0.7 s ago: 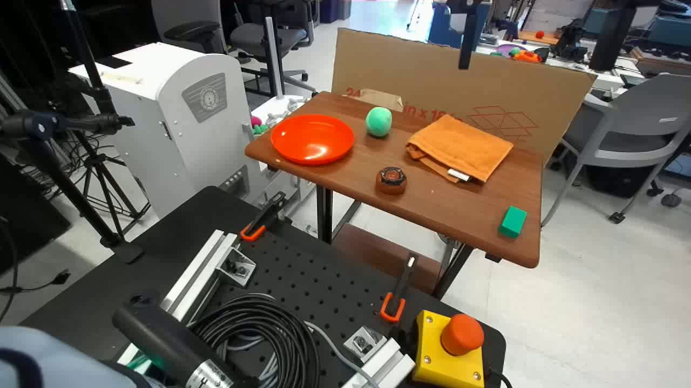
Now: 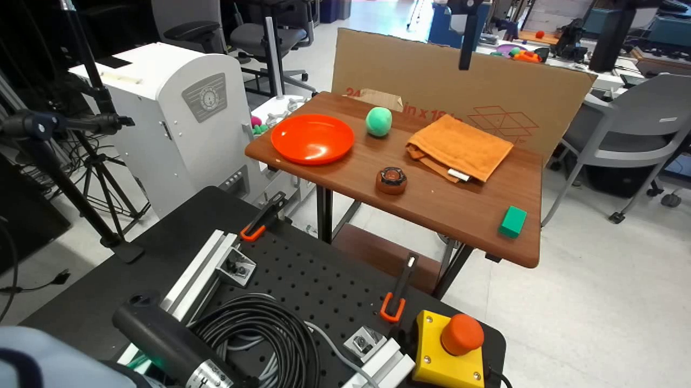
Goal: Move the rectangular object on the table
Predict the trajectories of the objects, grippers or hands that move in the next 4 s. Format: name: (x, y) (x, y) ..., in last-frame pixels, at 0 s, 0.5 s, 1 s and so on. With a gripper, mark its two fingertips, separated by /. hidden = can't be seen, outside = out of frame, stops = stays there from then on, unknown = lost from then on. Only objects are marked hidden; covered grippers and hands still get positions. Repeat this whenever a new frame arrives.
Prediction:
green rectangular block: (513, 222) (513, 222) (513, 222) (513, 222) (513, 222) (513, 222) (497, 216) (474, 206) (450, 196)
gripper: (596, 71)/(471, 71) (601, 94)/(496, 87) (592, 133)/(513, 117) (575, 191)/(511, 173) (554, 226)/(498, 207) (530, 232)/(489, 218) (517, 228)/(498, 222) (490, 215)/(472, 210) (456, 202)/(440, 198)

